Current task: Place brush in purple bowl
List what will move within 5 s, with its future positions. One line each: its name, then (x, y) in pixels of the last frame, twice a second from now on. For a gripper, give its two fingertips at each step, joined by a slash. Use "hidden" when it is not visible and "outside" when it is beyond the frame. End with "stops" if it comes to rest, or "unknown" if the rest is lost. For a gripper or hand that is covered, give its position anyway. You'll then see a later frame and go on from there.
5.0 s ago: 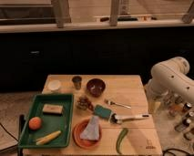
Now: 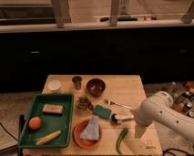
white dish brush: (129, 118) (129, 118) (129, 118) (129, 118) (129, 118) (129, 118) (129, 118) (130, 118) (132, 119) (133, 119) (135, 120)
robot's right gripper: (138, 137)/(132, 113) (138, 137)/(132, 114) (138, 137)/(132, 115) (138, 137)/(131, 115) (138, 136)/(132, 115) (139, 136)/(132, 116) (139, 136)/(132, 115) (137, 134)/(130, 115) (136, 128)/(133, 119) (137, 124)/(136, 123) (138, 122)/(137, 120)

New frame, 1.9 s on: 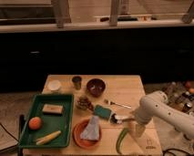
white dish brush: (129, 118) (129, 118) (129, 118) (130, 118) (132, 119) (133, 119) (134, 120) (132, 117) (129, 113) (125, 109) (122, 105)
robot's right gripper: (138, 136)/(132, 115) (138, 136)/(132, 116) (139, 136)/(132, 116) (137, 135)/(130, 114) (136, 129)/(132, 119) (136, 124)/(136, 123) (138, 122)/(138, 121) (137, 120)/(136, 119) (132, 111)/(132, 110) (125, 102)/(124, 101) (123, 97)/(122, 96)

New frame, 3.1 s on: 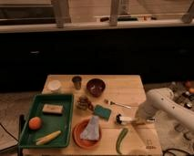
white dish brush: (135, 120) (131, 116) (128, 112) (125, 108) (121, 104) (118, 100) (115, 96) (111, 92) (108, 89) (105, 85) (101, 81)
robot's right gripper: (138, 122)/(137, 120) (137, 119)/(136, 117) (130, 109)/(130, 108) (124, 101)/(124, 100) (122, 96)/(122, 95) (118, 91)/(118, 90) (114, 88)/(114, 87) (110, 86)/(109, 85) (106, 84)/(106, 83) (105, 83)/(105, 82) (104, 83)/(104, 82)

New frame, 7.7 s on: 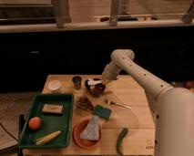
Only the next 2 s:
white dish brush: (100, 82) (100, 82) (99, 83) (97, 83) (96, 83)
robot's right gripper: (103, 84)/(103, 83) (103, 84)/(103, 83) (101, 85)/(100, 83) (102, 89)/(97, 80) (103, 91)/(95, 76)

